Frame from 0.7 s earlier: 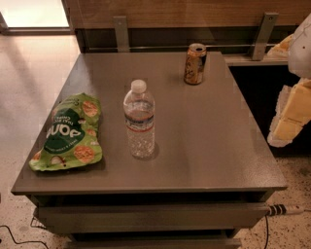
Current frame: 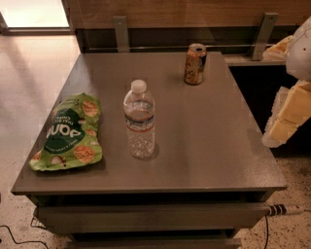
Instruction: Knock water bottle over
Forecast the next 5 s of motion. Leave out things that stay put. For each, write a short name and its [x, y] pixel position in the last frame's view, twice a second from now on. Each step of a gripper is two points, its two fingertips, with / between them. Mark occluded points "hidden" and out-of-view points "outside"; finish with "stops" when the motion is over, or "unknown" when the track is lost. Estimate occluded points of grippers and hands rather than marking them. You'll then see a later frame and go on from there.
clear plastic water bottle: [140, 122] [140, 122] [140, 122] [140, 122] [140, 122] [140, 122] [140, 122] [140, 122] [140, 122] [139, 125] [137, 128]
robot gripper with yellow fingers: [264, 55]/[267, 143] [239, 73]/[243, 155] [223, 81]/[230, 158] [212, 85]/[221, 156] [202, 89]/[213, 155] [190, 88]/[200, 152] [177, 89]/[185, 151] [165, 93]/[170, 151] [151, 101]/[153, 150] [140, 110]/[139, 145] [136, 116]/[136, 138]

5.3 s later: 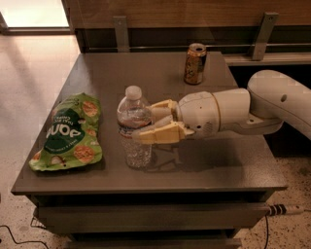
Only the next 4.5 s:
clear plastic water bottle: [136, 128] [138, 125] [145, 111] [151, 102] [159, 104] [169, 113] [178, 125] stops
robot gripper with yellow fingers: [135, 116]/[135, 137] [138, 112]/[137, 133] [143, 98]/[142, 119] [147, 93]/[148, 111] [152, 96]/[154, 112] [161, 105]/[163, 121] [172, 119]/[172, 136] stops

